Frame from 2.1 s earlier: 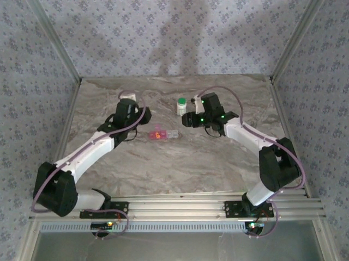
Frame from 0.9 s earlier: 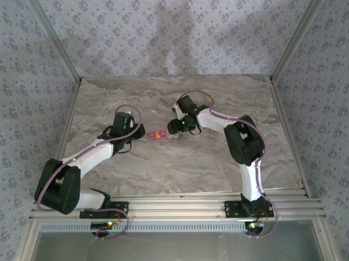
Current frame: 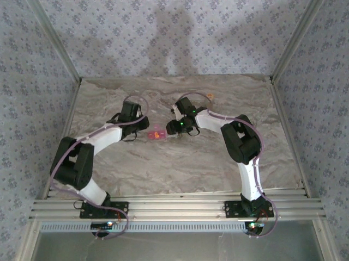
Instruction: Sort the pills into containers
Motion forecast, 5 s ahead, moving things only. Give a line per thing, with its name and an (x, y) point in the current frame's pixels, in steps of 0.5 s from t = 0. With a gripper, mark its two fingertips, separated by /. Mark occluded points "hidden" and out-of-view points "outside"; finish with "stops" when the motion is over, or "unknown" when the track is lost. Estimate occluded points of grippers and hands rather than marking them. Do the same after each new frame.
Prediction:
robot's left gripper: (142, 123)/(146, 122) (148, 118)/(152, 118) (154, 125)/(154, 125) (155, 129)/(155, 129) (153, 134)/(153, 134) (154, 131)/(154, 131) (156, 128)/(156, 128) (157, 133)/(157, 133) (154, 127)/(155, 127) (113, 128)/(135, 128) (90, 142)/(111, 137)
robot's right gripper: (170, 131)/(178, 130) (169, 132)/(178, 130) (169, 131)/(178, 130) (169, 131)/(178, 130) (169, 131)/(178, 130) (169, 131)/(178, 130) (169, 131)/(178, 130) (170, 131)/(178, 130) (170, 131)/(178, 130) (182, 123)/(194, 121) (227, 137)/(247, 136)

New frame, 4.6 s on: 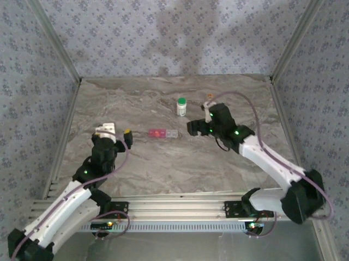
robot's left gripper: (105, 131)/(127, 130) (85, 145)/(105, 138) (90, 134)/(107, 126) (91, 129)/(109, 123) (103, 126)/(121, 126) (100, 125)/(119, 123) stops
robot's right gripper: (190, 124)/(208, 120) (232, 137)/(252, 138) (236, 121)/(255, 124) (235, 128)/(254, 130) (233, 125)/(252, 127) stops

